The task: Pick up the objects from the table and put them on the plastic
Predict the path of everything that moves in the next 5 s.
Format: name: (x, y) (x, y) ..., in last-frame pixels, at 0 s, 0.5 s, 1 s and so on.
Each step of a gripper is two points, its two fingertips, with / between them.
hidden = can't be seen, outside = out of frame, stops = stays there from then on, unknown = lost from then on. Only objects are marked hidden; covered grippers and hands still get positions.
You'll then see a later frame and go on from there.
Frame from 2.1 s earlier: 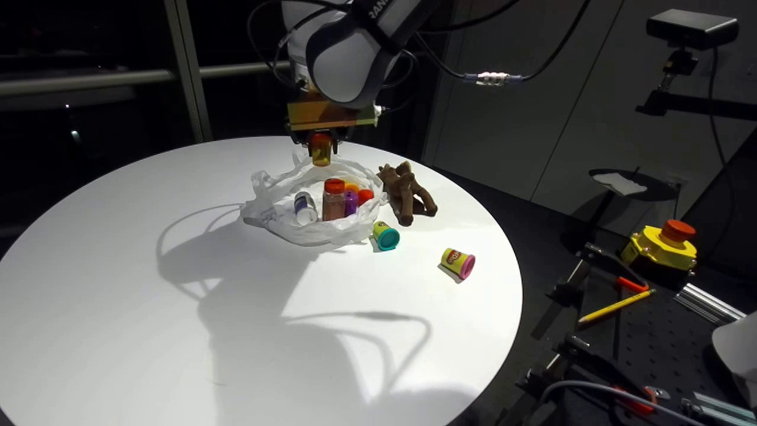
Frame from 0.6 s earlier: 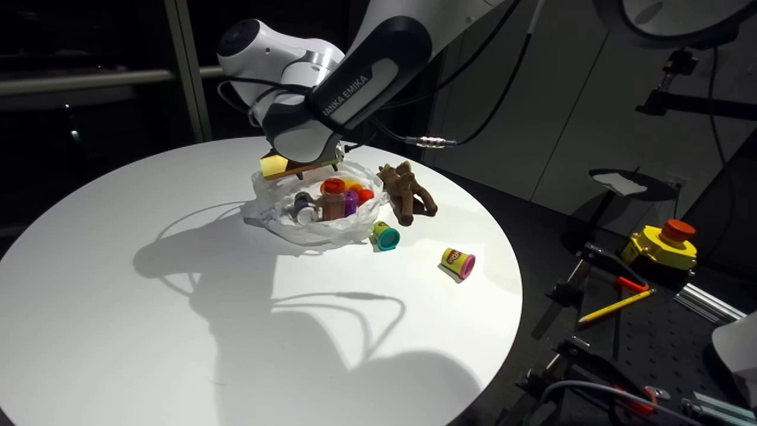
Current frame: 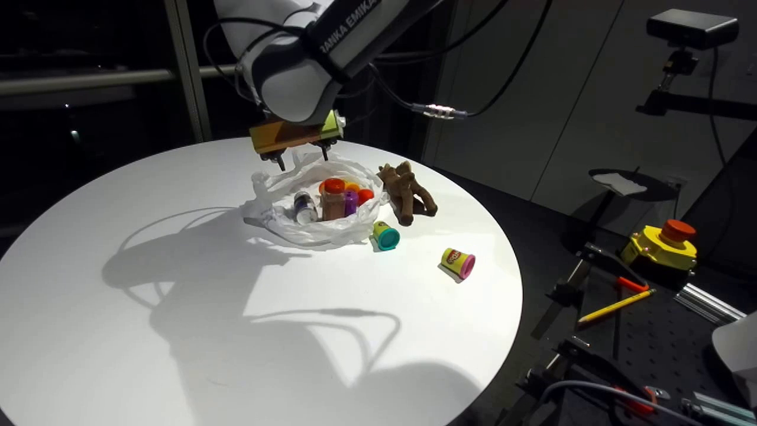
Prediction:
yellow tub with teal lid: (386, 235) (386, 235) (386, 235) (386, 235) (386, 235) (386, 235) (386, 235) (386, 235) (388, 235) (396, 218) (391, 172)
gripper: (324, 157)/(285, 166) (333, 157)/(290, 173) (392, 199)/(357, 220) (449, 236)/(418, 254) (445, 231)/(413, 246) (427, 219)/(394, 232) (409, 225)/(375, 238) (405, 231)/(374, 245) (396, 234)/(379, 242) (407, 226)/(389, 233) (402, 162)/(383, 165)

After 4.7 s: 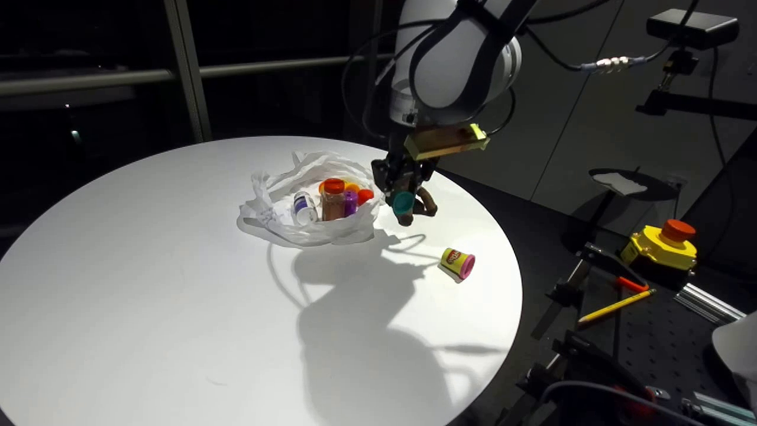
yellow tub with teal lid: (402, 201) (382, 147) (365, 157) (348, 172) (341, 178) (348, 189) stops
gripper: (409, 197)/(390, 202) (391, 148)/(371, 149) (364, 136)/(343, 137) (356, 170)/(336, 174) (350, 174)/(327, 178) (352, 153)/(313, 159) (364, 156)/(322, 162) (417, 197)/(380, 210) (500, 245)/(479, 273) (501, 233)/(483, 262) (484, 237)/(467, 267)

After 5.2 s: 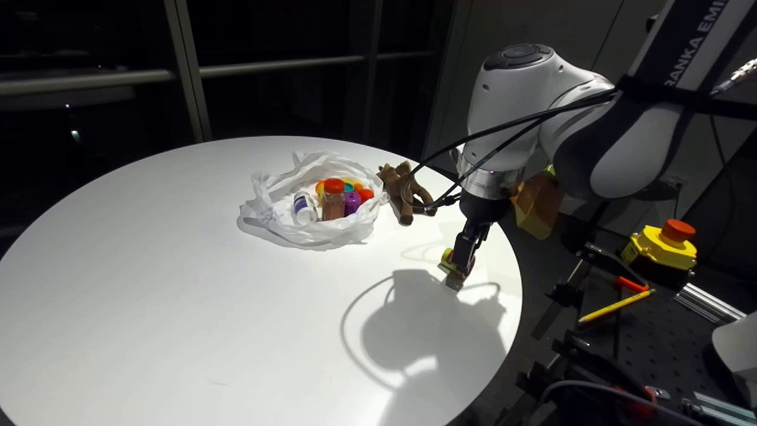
yellow tub with pink lid: (458, 263) (458, 263) (450, 265) (432, 258) (436, 260) (458, 264) (451, 262) stops
gripper: (479, 240)/(462, 270) (472, 255)/(457, 286) (466, 273)/(459, 286) (467, 271)/(460, 280) (471, 249)/(448, 271) (469, 244)/(436, 261) (476, 253)/(439, 266) (472, 253)/(432, 260) (472, 262)/(431, 268) (464, 264)/(424, 268) (461, 260)/(421, 262)

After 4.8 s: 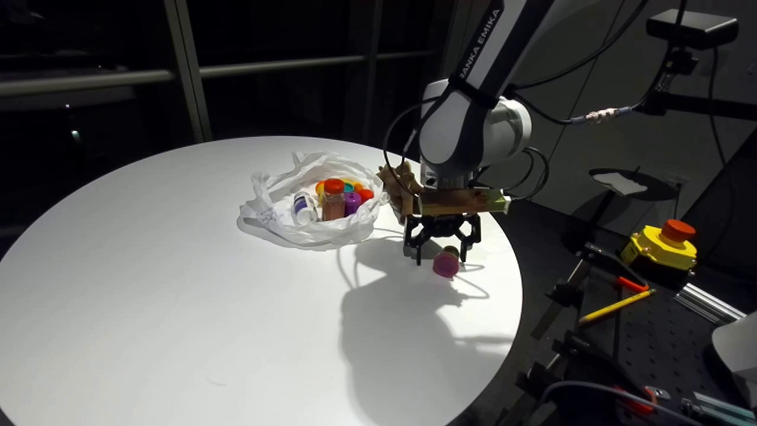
yellow tub with pink lid: (447, 262) (448, 262) (441, 258) (444, 230) (425, 156) (387, 158) (348, 159) (315, 164) (305, 183) stops
gripper: (461, 260)/(421, 263) (461, 262)/(422, 263) (450, 266)/(430, 266) (456, 238)/(437, 238) (430, 155)/(412, 157) (369, 135)/(351, 137) (335, 150)/(318, 153) (323, 159)/(300, 163) (331, 140)/(296, 145) (384, 146)/(352, 151) (421, 164)/(391, 172)

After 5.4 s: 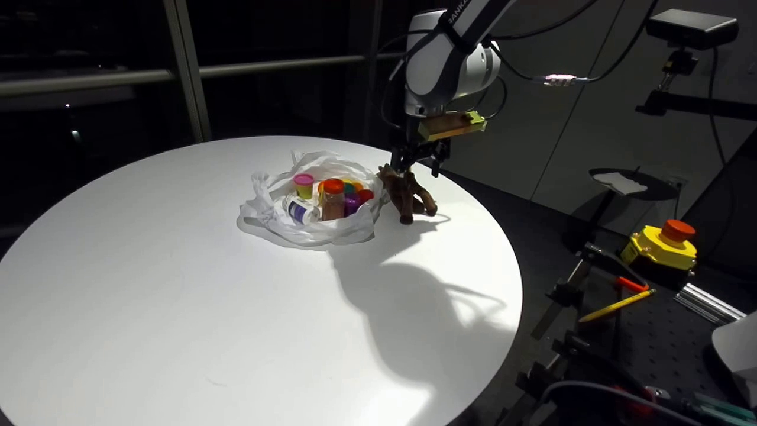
brown plush animal: (406, 192) (406, 192) (406, 189) (407, 187) (394, 154) (374, 105) (325, 101) (294, 133) (293, 146) (303, 157) (306, 165)
gripper: (434, 176)/(405, 185) (430, 178)/(401, 188) (419, 185)/(402, 193) (414, 189)/(409, 191) (430, 165)/(426, 167) (401, 103)/(396, 104) (331, 97)/(326, 98) (310, 135)/(306, 136) (309, 147)/(305, 148) (320, 156)/(316, 157) (324, 164)/(321, 165)

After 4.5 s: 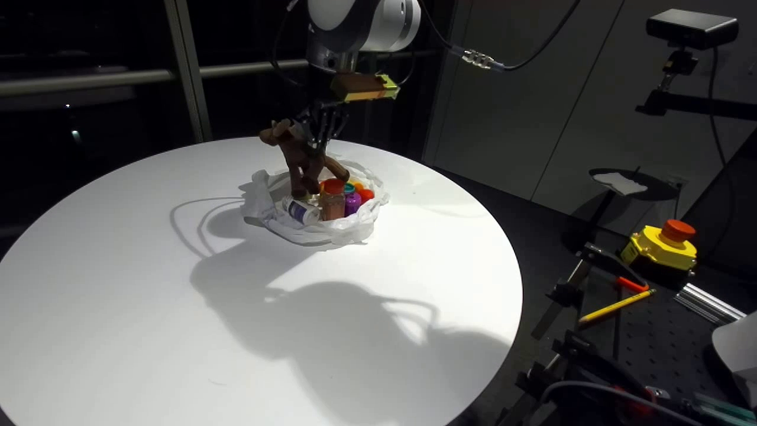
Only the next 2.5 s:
brown plush animal: (303, 156) (306, 165) (309, 173) (312, 180) (312, 183) (306, 185)
gripper: (319, 155)/(315, 156) (324, 163)/(320, 164) (330, 175)/(327, 176) (334, 179)/(328, 180) (343, 157)/(322, 162) (374, 111)/(342, 118)

